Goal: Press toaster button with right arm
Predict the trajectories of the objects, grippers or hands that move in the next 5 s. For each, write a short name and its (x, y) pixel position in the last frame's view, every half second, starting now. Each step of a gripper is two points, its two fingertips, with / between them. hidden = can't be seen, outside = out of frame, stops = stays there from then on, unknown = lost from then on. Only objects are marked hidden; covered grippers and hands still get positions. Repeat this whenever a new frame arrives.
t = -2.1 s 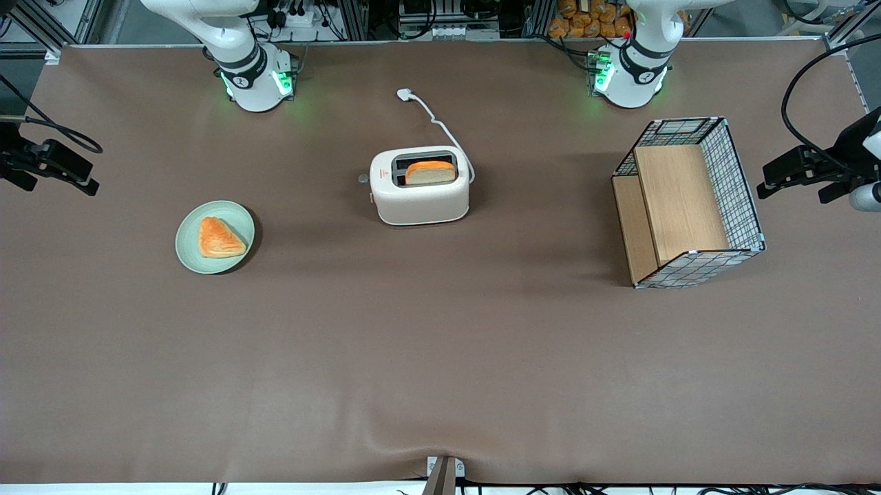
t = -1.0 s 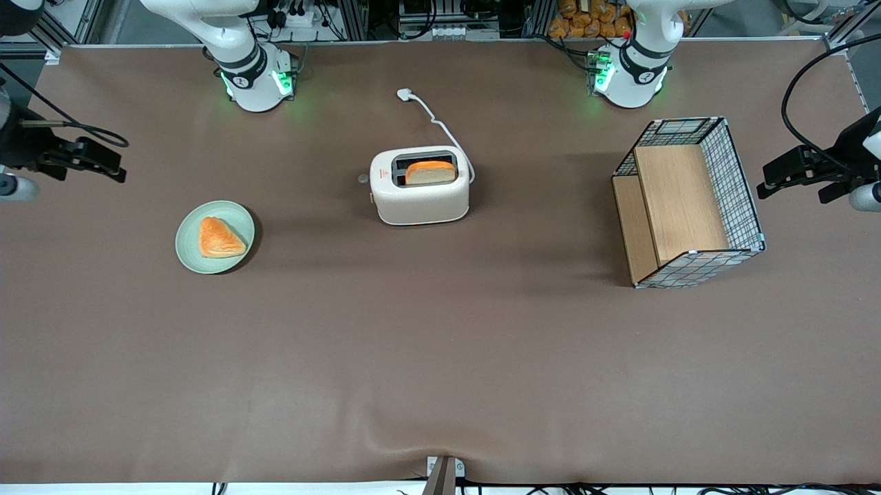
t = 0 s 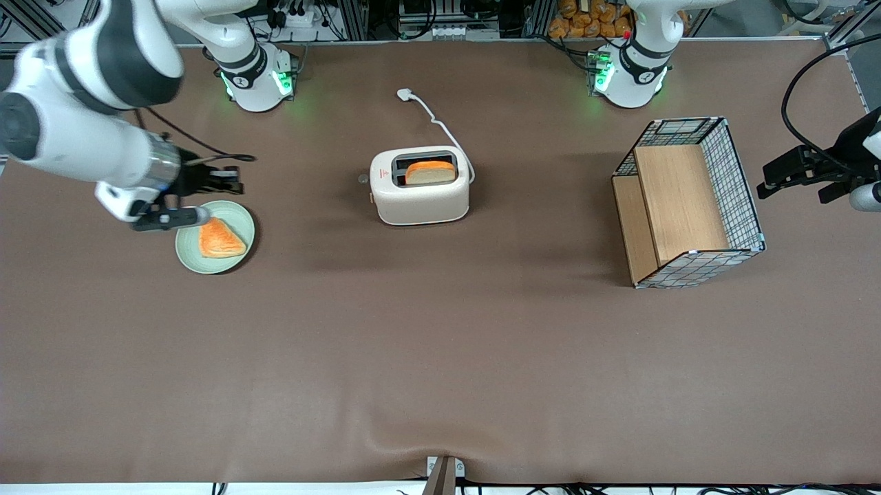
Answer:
gripper: (238, 190)/(244, 189) (312, 184)/(313, 183) (336, 173)/(336, 173) (354, 178)/(354, 177) (358, 177)/(359, 177) (361, 178)/(361, 178) (366, 184)/(366, 184) stops

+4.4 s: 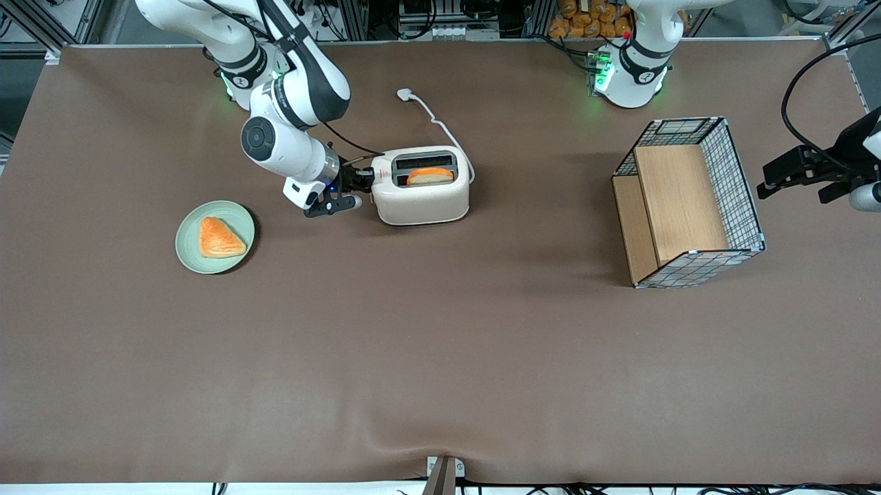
gripper: (368, 189)/(369, 189) (368, 190)/(368, 190) (367, 192)/(368, 192) (367, 192)/(368, 192) (367, 192)/(367, 192) (364, 194)/(364, 194) (349, 198)/(359, 195) (265, 224)/(302, 214) (157, 233)/(203, 226) (71, 217)/(127, 214) (27, 160)/(86, 163)

